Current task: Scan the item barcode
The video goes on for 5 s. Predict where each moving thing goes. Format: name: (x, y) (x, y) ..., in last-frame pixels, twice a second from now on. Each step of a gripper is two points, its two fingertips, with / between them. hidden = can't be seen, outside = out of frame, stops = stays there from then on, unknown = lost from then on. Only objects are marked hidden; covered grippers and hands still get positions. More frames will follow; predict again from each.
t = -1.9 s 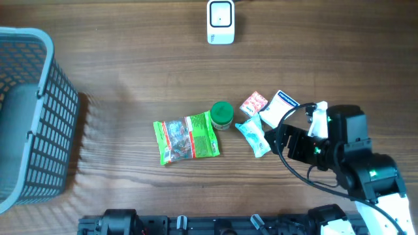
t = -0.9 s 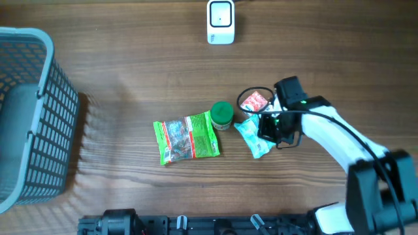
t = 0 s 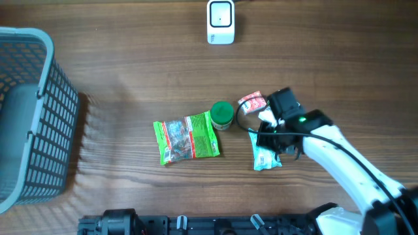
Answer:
light blue wipes packet: (264, 150) (264, 150) (264, 150) (264, 150) (261, 152) (257, 150) (259, 138) (265, 84) (254, 17) hidden (210, 2)
robot's left gripper: outside outside (38, 184)/(90, 180) (72, 141)/(114, 135) (102, 134)/(138, 133) (113, 131)/(149, 136) (116, 135)/(150, 137) (122, 149)/(154, 150) (123, 154)/(155, 154) stops
robot's right gripper: (263, 144)/(263, 144) (244, 133)/(267, 139) (255, 138)/(285, 142) (253, 143)/(279, 146) (258, 146)/(259, 146) (253, 139)/(255, 139) (264, 125)/(265, 126) (263, 87)/(264, 87) (255, 7)/(257, 6) outside (216, 3)/(218, 3)

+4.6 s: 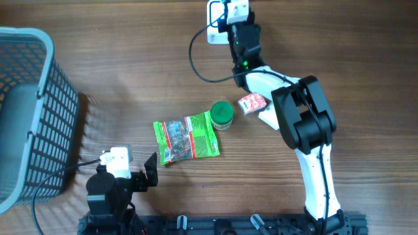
light blue wipes packet: hidden (210, 2) hidden (387, 86) (392, 93) (397, 99) hidden hidden hidden (406, 102) (406, 102)
robot's right gripper: outside (214, 4)/(216, 3) outside (401, 72)/(402, 74) (406, 78)/(408, 91) (393, 74)/(400, 97) (376, 93)/(378, 99) (400, 87)/(405, 95) (384, 40)/(412, 62) (288, 80)/(316, 95) (257, 113)/(285, 126)

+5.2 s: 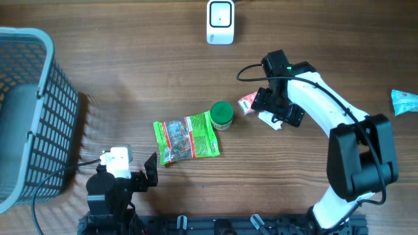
white pouch with blue label: (280, 110) (272, 108) (264, 107) (245, 101) (235, 72) (243, 19) (241, 5) (242, 7) (242, 8) (270, 9) (379, 49)
small red and white packet: (252, 102) (249, 101) (245, 100) (244, 99) hidden (244, 99) stops
robot's right gripper: (261, 110)/(289, 122) (261, 111)/(284, 120) (259, 115)/(277, 118) (234, 112)/(247, 112) (229, 97)/(237, 99) (239, 18)/(251, 14) (253, 10)/(263, 5) (241, 18)/(249, 10) (241, 16)/(249, 8) (262, 17)/(270, 11) (374, 62)/(387, 61)

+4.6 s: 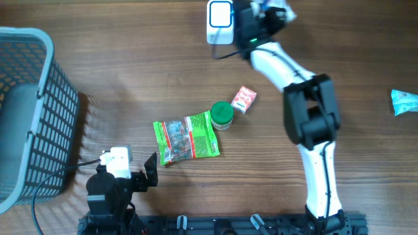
white pouch with blue label: (278, 10) (405, 59) (408, 71) (409, 76) stops
small red and white packet: (244, 99) (244, 99) (244, 99) (244, 99) (244, 99) (241, 99) (228, 94) (215, 88) hidden hidden hidden
robot's right gripper: (282, 17)/(290, 11) (390, 73)/(404, 74) (368, 29)/(400, 44) (247, 77)/(275, 83) (242, 90)/(268, 86) (249, 101)/(251, 100) (244, 73)/(244, 72) (217, 79)/(216, 76) (220, 51)/(221, 50) (237, 13)/(239, 12) outside

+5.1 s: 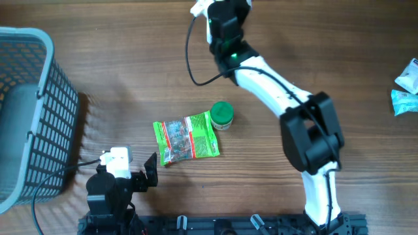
small red and white packet: hidden hidden (253, 9) (358, 31) (362, 93) hidden (362, 93) stops
jar with green lid: (221, 116) (221, 116) (221, 116) (221, 116) (221, 116) (221, 116) (221, 116) (221, 116) (228, 110) (223, 103) (206, 94)
robot's right gripper: outside (220, 20)/(220, 18) (234, 3)/(233, 1) (394, 49)/(397, 49) (360, 80)/(388, 94) (255, 85)/(281, 106) (210, 106)/(240, 116) (208, 112)/(236, 122) (214, 117)/(231, 125) (218, 96)/(238, 102) (188, 88)/(205, 98)

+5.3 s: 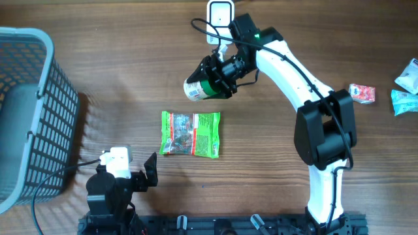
jar with green lid: (201, 89) (222, 87) (256, 91) (249, 101) (241, 111) (234, 121) (234, 121) (235, 121) (233, 109) (230, 93) (228, 84)
robot's right gripper: (189, 83)/(202, 96) (197, 75)/(208, 89) (242, 86)/(262, 95) (271, 36)/(294, 42) (220, 4)/outside (215, 22)/(244, 14) (242, 72)/(277, 69) (228, 122)/(258, 113) (219, 121)/(248, 121) (220, 100)/(236, 100) (216, 62)/(234, 61)

